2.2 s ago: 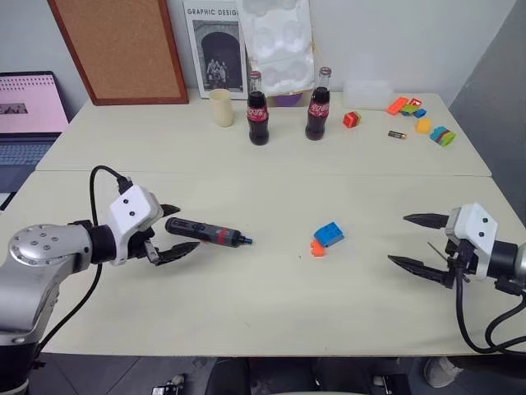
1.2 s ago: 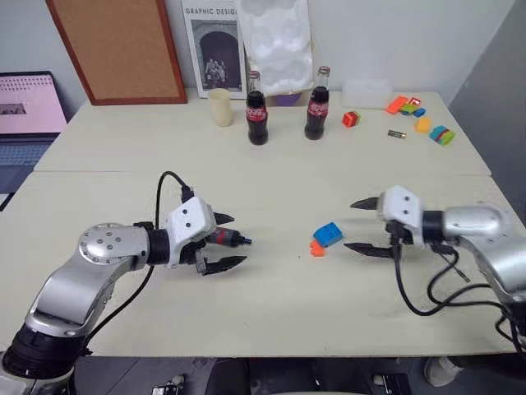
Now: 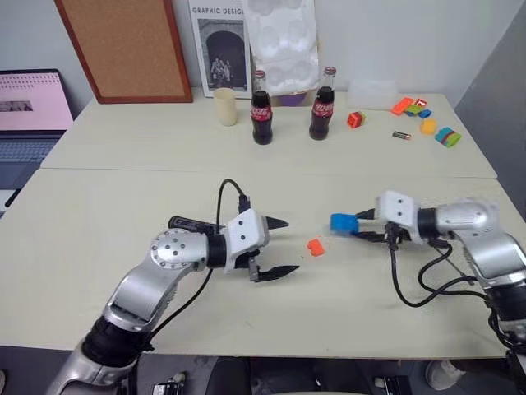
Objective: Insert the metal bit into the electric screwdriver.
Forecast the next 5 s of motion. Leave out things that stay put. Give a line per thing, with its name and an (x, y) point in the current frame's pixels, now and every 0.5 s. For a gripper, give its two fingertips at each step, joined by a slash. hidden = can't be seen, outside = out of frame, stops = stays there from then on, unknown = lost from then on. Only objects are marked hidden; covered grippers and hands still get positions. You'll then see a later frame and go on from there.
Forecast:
blue toy block: (344, 224) (430, 188) (450, 185) (448, 186) (450, 188) (453, 189) (454, 190) (452, 188) (455, 190) stops
small orange toy block: (316, 247) (311, 246) (308, 246) (316, 244) (356, 234) (396, 223) (430, 217) (455, 215) (459, 216) (461, 218) (462, 219)
thin metal bit: (454, 264) (448, 260) (445, 258) hidden hidden hidden (450, 262) (448, 260) (451, 262) stops
left gripper: (289, 224)/(300, 266) (330, 216)/(341, 261) (320, 213)/(327, 257) (277, 218)/(280, 260) (295, 217)/(301, 261) (314, 215)/(321, 262) (333, 213)/(341, 261) (351, 207)/(358, 257) (305, 214)/(308, 255) (255, 223)/(254, 254) (230, 230)/(228, 254)
right gripper: (350, 216)/(348, 233) (438, 188)/(425, 201) (440, 185)/(420, 203) (374, 204)/(353, 234) (393, 209)/(377, 230) (412, 213)/(401, 227) (435, 215)/(423, 223) (461, 212)/(442, 219) (425, 224)/(402, 245) (369, 237)/(354, 274) (335, 247)/(324, 293)

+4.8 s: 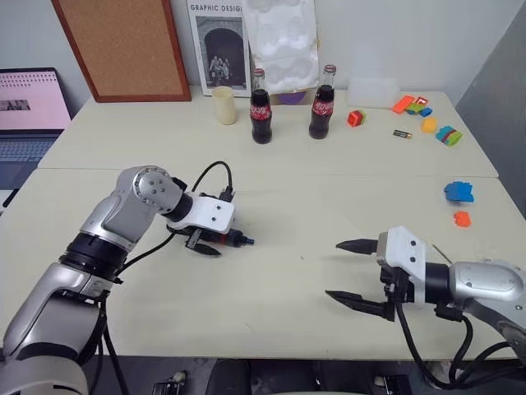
black electric screwdriver: (209, 233) (209, 233) (220, 229) (261, 211) (286, 197) (288, 195) (280, 199) (284, 201) (290, 206) stops
left gripper: (225, 229)/(222, 253) (235, 231)/(234, 253) (247, 228)/(246, 244) (283, 199)/(285, 213) (299, 173)/(310, 184) (292, 167)/(307, 177) (278, 172)/(294, 182) (282, 174)/(299, 184) (292, 178)/(308, 188) stops
right gripper: (335, 245)/(325, 291) (335, 249)/(324, 294) (342, 246)/(330, 291) (362, 227)/(347, 272) (355, 194)/(337, 239) (346, 180)/(329, 225) (352, 185)/(334, 229) (395, 203)/(373, 239) (477, 235)/(445, 259) (468, 247)/(446, 263) (459, 259)/(448, 267)

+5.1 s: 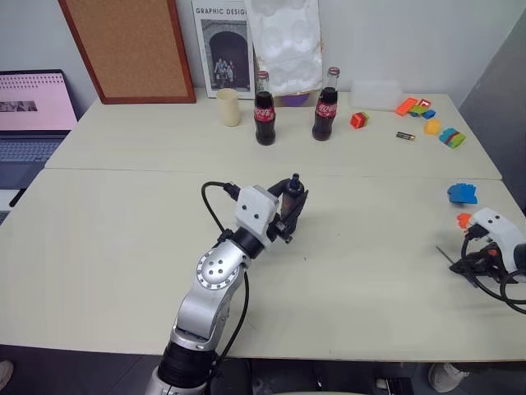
black electric screwdriver: (291, 207) (287, 201) (275, 188) (287, 185) (308, 187) stops
thin metal bit: (456, 267) (432, 242) (376, 180) (350, 140) (327, 110) (322, 117) (321, 122) (320, 126) (318, 128) stops
left gripper: (292, 179)/(309, 190) (288, 173)/(305, 184) (275, 161)/(292, 173) (287, 158)/(304, 169) (308, 160)/(325, 170) (308, 161)/(325, 172) stops
right gripper: (458, 262)/(449, 267) (432, 239)/(428, 243) (376, 179)/(372, 183) (350, 141)/(347, 144) (328, 111)/(324, 115) (323, 120)/(319, 124) (322, 124)/(317, 128) (320, 128)/(316, 132) (319, 132)/(315, 135) (317, 140)/(313, 144) (317, 151)/(311, 155)

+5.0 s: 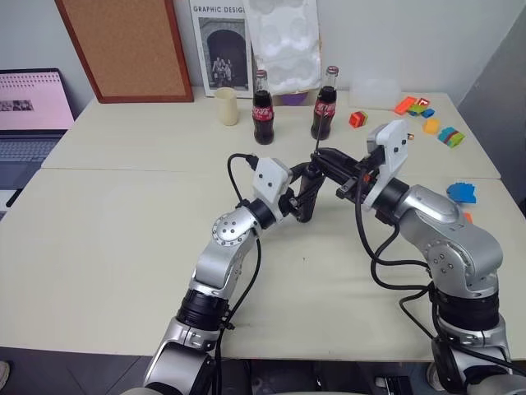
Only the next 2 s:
black electric screwdriver: (308, 188) (292, 189) (272, 190) (257, 192) (266, 195)
thin metal bit: (318, 132) (314, 155) (310, 185) (307, 210) (316, 215)
left gripper: (310, 164)/(326, 174) (299, 172)/(309, 185) (285, 183)/(288, 198) (275, 193)/(272, 209) (283, 197)/(279, 216)
right gripper: (317, 151)/(311, 155) (342, 160)/(326, 178) (368, 179)/(349, 209) (389, 197)/(366, 236) (384, 204)/(362, 243)

